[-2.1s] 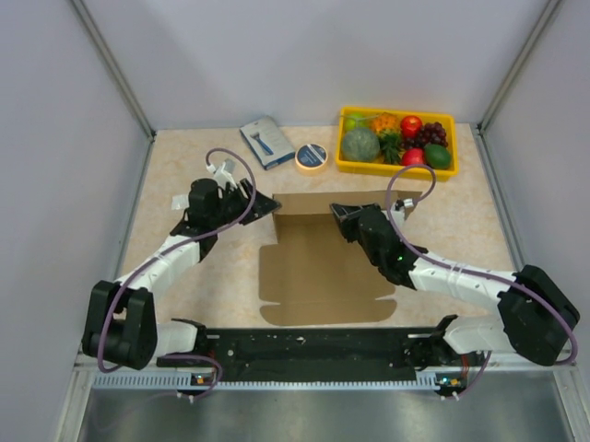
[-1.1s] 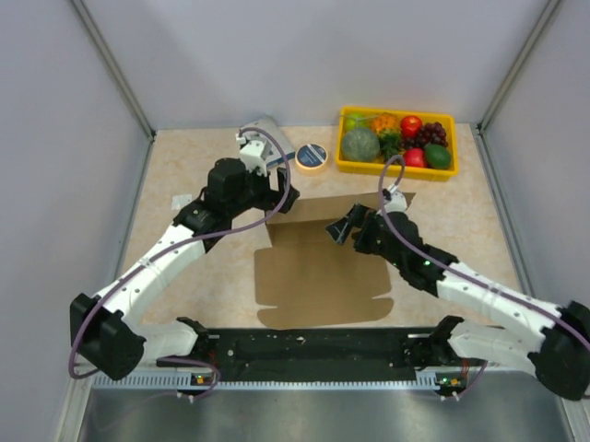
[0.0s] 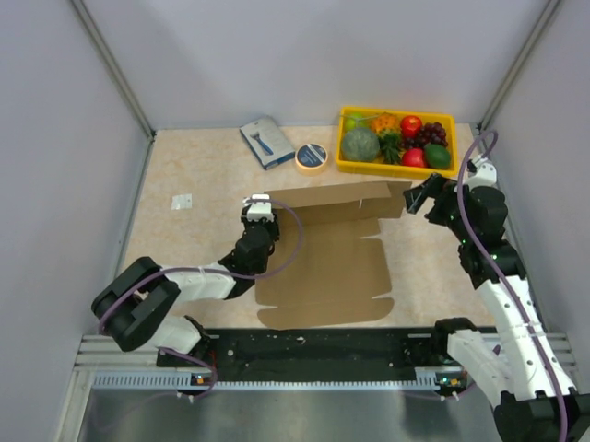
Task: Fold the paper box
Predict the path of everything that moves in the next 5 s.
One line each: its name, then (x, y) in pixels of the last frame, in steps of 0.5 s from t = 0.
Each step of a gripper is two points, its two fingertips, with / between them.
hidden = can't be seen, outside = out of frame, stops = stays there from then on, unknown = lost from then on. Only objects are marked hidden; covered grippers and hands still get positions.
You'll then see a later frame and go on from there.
robot's left gripper: (261, 211)/(273, 211) (269, 205)/(269, 205) (263, 212)/(263, 212) (263, 214)/(263, 214) (265, 214)/(265, 214) (267, 216)/(267, 216) (267, 216)/(267, 216) stops
robot's right gripper: (406, 191)/(435, 199) (405, 198)/(424, 205) (385, 232)/(392, 238) (373, 228)/(381, 233) (364, 221)/(368, 222) (350, 224)/(353, 226) (355, 224)/(366, 230) (398, 202)/(405, 204) (369, 210)/(370, 211) (386, 215)/(391, 216) (395, 212)/(410, 209)

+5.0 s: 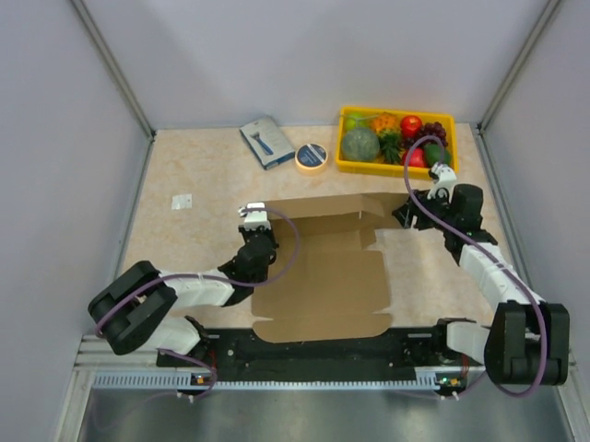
robot's right gripper: (394, 211)/(410, 209) (386, 212)/(386, 212) (362, 226)/(364, 226) (348, 244)/(363, 230) (347, 233)/(351, 228) (359, 216)/(361, 215) (356, 228)/(358, 227) (390, 219)/(399, 217) (366, 232)/(379, 222) (351, 227)/(364, 214) (350, 205)/(357, 199)

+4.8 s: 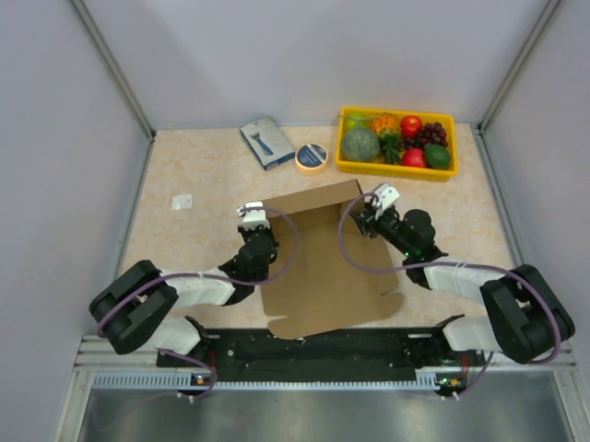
brown cardboard box: (326, 260) (326, 258) (327, 256) (327, 255) (326, 258) (326, 261) (326, 264) (326, 266) (323, 266) (312, 267) (308, 267)
robot's left gripper: (265, 220)/(265, 220) (262, 221)/(262, 221) (259, 223)/(259, 223) (259, 223)/(259, 223) (260, 223)/(260, 223) (262, 224)/(262, 224) (262, 231)/(277, 231) (264, 258)/(289, 260) (285, 292)/(293, 292) (284, 297)/(285, 297) (284, 296)/(285, 296)
robot's right gripper: (351, 210)/(360, 203) (344, 198)/(351, 193) (349, 191)/(349, 191) (347, 184)/(348, 184) (346, 186)/(359, 181) (351, 196)/(362, 191) (345, 211)/(368, 201) (358, 251)/(387, 248) (384, 266)/(404, 280) (371, 270)/(376, 274) (356, 274)/(360, 277)

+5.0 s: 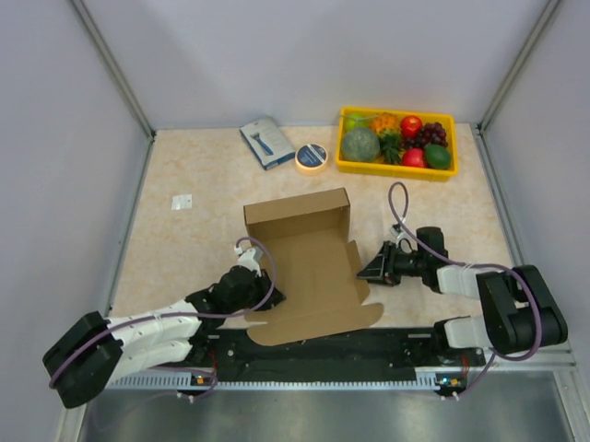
brown cardboard box: (308, 267) (304, 251) (301, 245) (300, 241) (339, 248) (307, 231) (303, 241) (309, 229) (316, 217) stops
robot's left gripper: (284, 296)/(285, 296) (300, 292)/(316, 305) (322, 295)/(332, 325) (316, 290)/(316, 290) (332, 245)/(332, 245) (332, 193)/(332, 193) (309, 180)/(309, 180) (222, 190)/(251, 174) (181, 202)/(204, 190) (165, 200)/(189, 189) (170, 209)/(187, 194)
robot's right gripper: (356, 275)/(360, 278) (363, 265)/(363, 265) (362, 266)/(362, 266) (359, 257)/(371, 267) (402, 184)/(431, 189) (378, 233)/(406, 226) (337, 242)/(360, 226) (360, 209)/(360, 209) (364, 200)/(364, 200) stops

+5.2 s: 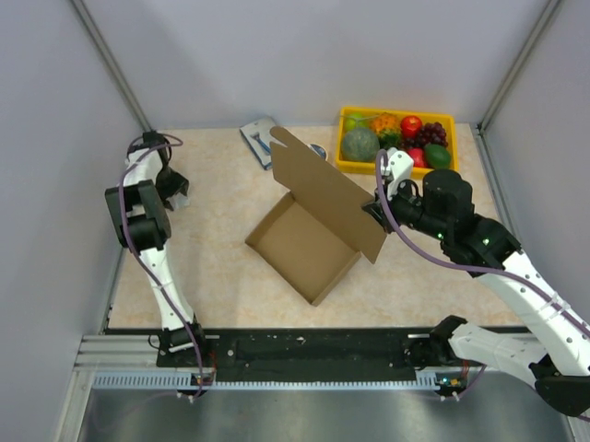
brown cardboard box: (316, 218) (315, 220) (314, 221) (314, 224) (313, 228) (315, 230) (321, 225) (327, 222) (326, 230) (324, 238) (322, 237)
small clear plastic packet: (180, 201) (235, 215) (290, 230) (297, 248) (294, 253) (295, 257) (305, 254) (314, 253) (312, 259) stops
robot's left gripper: (172, 210)/(184, 198) (180, 220)/(185, 214) (280, 226)/(293, 219) (257, 193)/(285, 194) (251, 172)/(268, 182) (267, 187)/(268, 187) (266, 195)/(266, 195) (268, 195)/(268, 195) (267, 195)/(267, 195) (269, 206)/(269, 206) (272, 214)/(272, 214)
robot's right gripper: (363, 204)/(363, 204) (361, 206)/(361, 206) (358, 204)/(358, 204) (360, 205)/(360, 205) (355, 206)/(355, 206) (355, 201)/(365, 193) (387, 208)/(416, 201) (381, 205)/(403, 194) (375, 193)/(379, 191) (378, 208)/(378, 208) (379, 217)/(379, 217)

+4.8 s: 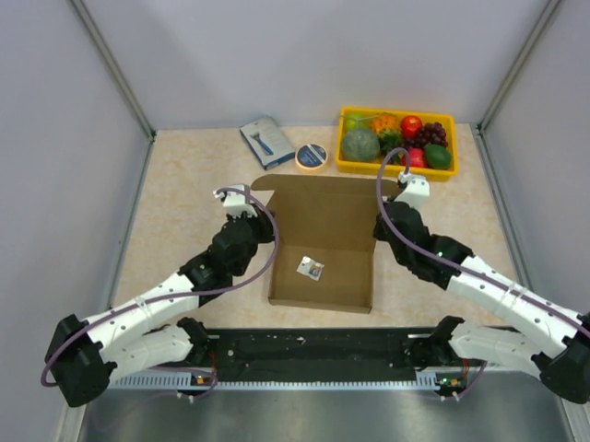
brown cardboard box: (324, 242) (321, 231) (321, 227) (322, 231) (322, 235) (322, 236) (322, 238) (321, 239) (316, 241) stops
small clear plastic packet: (310, 268) (309, 253) (309, 244) (309, 241) (311, 237) (313, 231) hidden hidden hidden hidden hidden
robot's left gripper: (273, 212)/(273, 212) (269, 209)/(269, 209) (271, 196)/(271, 196) (277, 204)/(277, 204) (274, 216)/(274, 216) (273, 228)/(273, 228) (272, 231)/(272, 231) (267, 241)/(272, 241) (266, 284)/(279, 285) (272, 213)/(288, 213) (261, 233)/(280, 229)
robot's right gripper: (379, 215)/(379, 215) (375, 208)/(375, 208) (370, 194)/(370, 194) (376, 206)/(376, 206) (373, 207)/(373, 207) (364, 236)/(383, 237) (370, 255)/(392, 249) (290, 230)/(300, 235) (286, 235)/(294, 238) (297, 248)/(306, 249) (305, 244)/(315, 245)

